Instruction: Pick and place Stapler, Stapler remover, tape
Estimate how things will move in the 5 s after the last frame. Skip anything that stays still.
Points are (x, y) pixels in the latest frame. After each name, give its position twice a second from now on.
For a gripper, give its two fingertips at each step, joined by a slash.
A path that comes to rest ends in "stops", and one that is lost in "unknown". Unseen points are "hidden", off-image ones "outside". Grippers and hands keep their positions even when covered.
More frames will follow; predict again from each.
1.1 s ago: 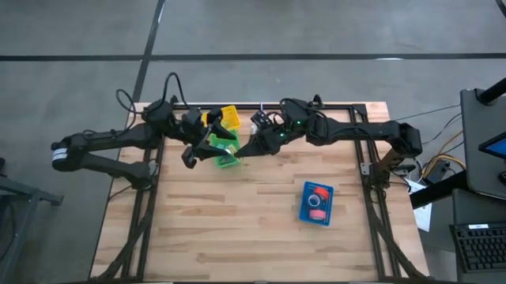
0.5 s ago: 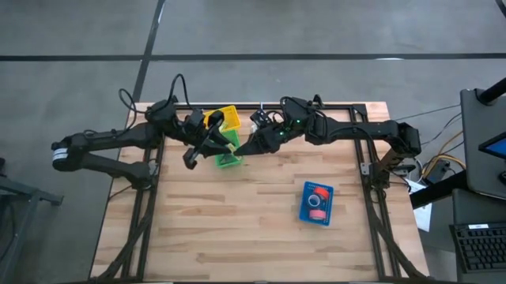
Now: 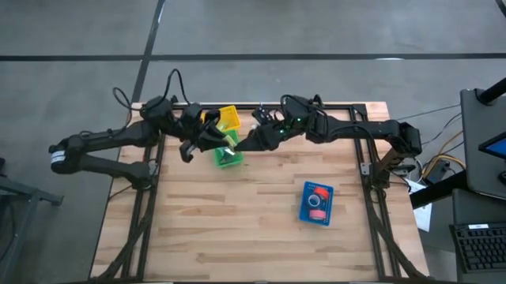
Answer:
yellow-green staple remover: (231, 143) (222, 127) (217, 107) hidden (212, 128) hidden hidden (212, 128) stops
robot's left gripper: (224, 136)/(222, 139) (214, 120)/(212, 122) (213, 105)/(215, 106) (217, 115)/(219, 116) (222, 121)/(227, 123) (222, 128)/(222, 128) (194, 131)/(194, 131) (189, 148)/(189, 149) (189, 147)/(189, 148) (190, 152)/(191, 153) (198, 153)/(198, 154)
robot's right gripper: (234, 149)/(232, 149) (245, 164)/(243, 160) (246, 170)/(246, 164) (245, 171)/(245, 164) (241, 163)/(243, 157) (243, 143)/(243, 142) (255, 132)/(255, 132) (296, 138)/(296, 138) (315, 151)/(315, 151) (320, 153)/(320, 153) (320, 157)/(320, 157)

